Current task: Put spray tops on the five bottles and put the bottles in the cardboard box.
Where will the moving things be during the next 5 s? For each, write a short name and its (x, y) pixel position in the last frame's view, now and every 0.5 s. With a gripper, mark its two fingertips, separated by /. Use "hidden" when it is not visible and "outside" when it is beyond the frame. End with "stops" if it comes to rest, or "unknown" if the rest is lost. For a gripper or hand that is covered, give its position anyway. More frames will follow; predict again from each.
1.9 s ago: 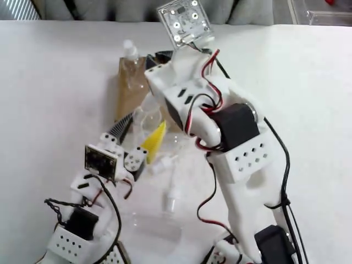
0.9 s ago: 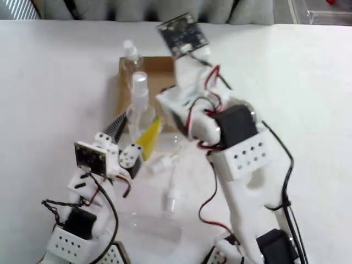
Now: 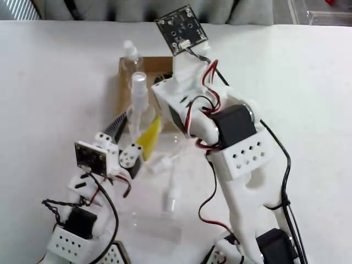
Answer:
clear plastic bottle: (141, 125) (141, 125) (141, 126) (142, 126) (142, 126) (138, 119) (135, 112) (131, 104) (130, 109) stops
white spray top: (139, 90) (139, 90) (138, 91) (137, 91) (136, 92) (129, 85) (122, 78) (115, 70) (114, 75) (113, 80) (112, 78)
left gripper: (127, 112)/(159, 116) (127, 112)/(160, 116) (127, 112)/(160, 116) (127, 112)/(160, 116) (127, 112)/(160, 117) (124, 106)/(155, 109) (121, 100)/(149, 100) (118, 95)/(144, 92) (116, 100)/(144, 99) (114, 106)/(144, 105) (111, 104)/(145, 101)
right gripper: (156, 78)/(161, 75) (155, 74)/(161, 71) (160, 80)/(166, 77) (165, 86)/(171, 82) (170, 91)/(175, 88) (158, 114)/(163, 110) (146, 136)/(151, 132) (134, 158)/(139, 154) (135, 154)/(141, 149) (137, 149)/(142, 144) (130, 170)/(136, 163)

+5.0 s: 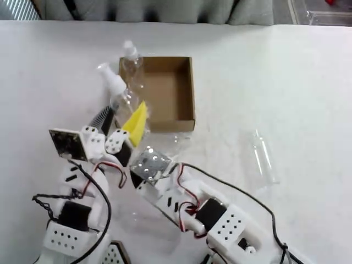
clear plastic bottle: (129, 111) (133, 114) (132, 119) (133, 123) (136, 124) (125, 100) (128, 92) (129, 92) stops
white spray top: (112, 78) (122, 81) (118, 88) (116, 96) (120, 98) (108, 74) (114, 67) (119, 67) (123, 67) stops
left gripper: (111, 104)/(145, 101) (120, 108)/(149, 106) (118, 113)/(148, 111) (117, 117)/(148, 116) (120, 114)/(152, 116) (109, 91)/(137, 90) (114, 82)/(141, 81) (116, 83)/(143, 82) (117, 84)/(144, 84) stops
right gripper: (130, 170)/(136, 163) (136, 151)/(141, 146) (138, 150)/(143, 144) (142, 146)/(147, 141) (153, 132)/(158, 129) (161, 127)/(166, 125) stops

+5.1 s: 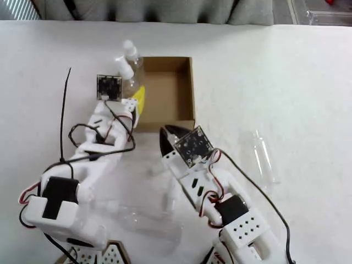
white spray top: (124, 67) (124, 67) (123, 67) (119, 60) (127, 61) (125, 69) stops
left gripper: (118, 85)/(144, 85) (117, 85)/(144, 85) (117, 84)/(144, 85) (115, 78)/(142, 78) (118, 75)/(147, 74) (115, 77)/(149, 79) (115, 78)/(149, 79) (115, 76)/(146, 77) (111, 89)/(142, 91) (102, 118)/(135, 121) (56, 136)/(90, 129)
right gripper: (161, 127)/(166, 125) (161, 127)/(166, 125) (161, 127)/(166, 125) (161, 127)/(166, 125) (161, 127)/(166, 125) (161, 127)/(166, 125) (161, 127)/(166, 125) (161, 127)/(166, 125) (161, 127)/(166, 125) (161, 127)/(166, 125) (161, 141)/(165, 139)

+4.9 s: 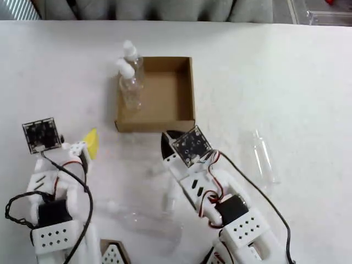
clear plastic bottle: (153, 226) (153, 226) hidden hidden hidden (133, 184) (126, 174) (119, 163) (120, 162) (120, 161) (118, 160)
white spray top: (113, 208) (113, 208) (113, 208) (113, 208) hidden (115, 196) (115, 196) (115, 196) (115, 196) (115, 196) hidden
left gripper: (61, 135)/(95, 128) (39, 142)/(69, 131) (39, 145)/(68, 132) (38, 146)/(67, 132) (37, 147)/(66, 134) (36, 147)/(65, 133) (35, 146)/(64, 133) (34, 146)/(63, 132) (31, 147)/(58, 132) (29, 147)/(55, 132) (29, 147)/(55, 132)
right gripper: (163, 132)/(167, 130) (152, 177)/(156, 172) (142, 238)/(142, 232) (139, 230)/(140, 224) (133, 208)/(135, 202) (127, 174)/(131, 168) (129, 161)/(133, 157) (131, 148)/(135, 146) (118, 183)/(125, 170) (111, 204)/(119, 185) (111, 202)/(117, 188)

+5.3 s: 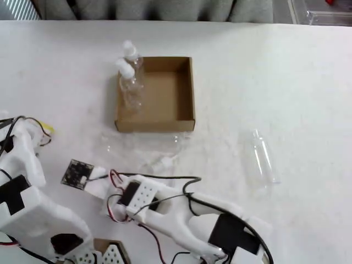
clear plastic bottle: (118, 160) (118, 160) (118, 160) (118, 160) (116, 158) (110, 158) (103, 158) (86, 137) (125, 135) (143, 137) (146, 142)
white spray top: hidden hidden hidden hidden hidden hidden hidden (191, 153) (222, 116) (218, 95) (191, 84)
left gripper: (29, 147)/(55, 132) (30, 148)/(56, 133) (73, 148)/(103, 138) (96, 151)/(127, 143) (98, 156)/(127, 145) (94, 156)/(119, 145) (88, 155)/(111, 146) (75, 134)/(102, 131) (118, 120)/(148, 129) (139, 117)/(169, 132) (146, 121)/(174, 138)
right gripper: (110, 200)/(114, 190) (124, 188)/(130, 179) (168, 178)/(177, 171) (186, 175)/(196, 169) (186, 175)/(196, 169) (186, 175)/(196, 169) (186, 175)/(196, 169) (187, 161)/(197, 155) (212, 113)/(230, 109) (205, 89)/(228, 84) (177, 80)/(202, 72)

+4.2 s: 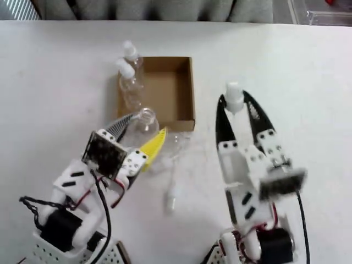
clear plastic bottle: (140, 134) (144, 139) (148, 144) (150, 147) stops
white spray top: (234, 101) (207, 90) (180, 79) (163, 72) (159, 71) (156, 69) (162, 68) (162, 73) (155, 95) (165, 118) (164, 118)
left gripper: (135, 114)/(167, 128) (142, 119)/(171, 134) (149, 123)/(176, 140) (153, 126)/(179, 144) (153, 126)/(178, 144) (153, 127)/(178, 145) (155, 126)/(180, 143) (154, 125)/(179, 142) (152, 126)/(178, 141) (151, 124)/(178, 137) (150, 125)/(178, 137)
right gripper: (222, 95)/(244, 91) (194, 86)/(217, 79) (166, 77)/(191, 67) (148, 71)/(174, 60) (145, 69)/(170, 58) (143, 67)/(166, 57) (149, 65)/(171, 56) (150, 71)/(171, 63) (143, 96)/(163, 86) (154, 115)/(174, 102) (167, 102)/(174, 98)

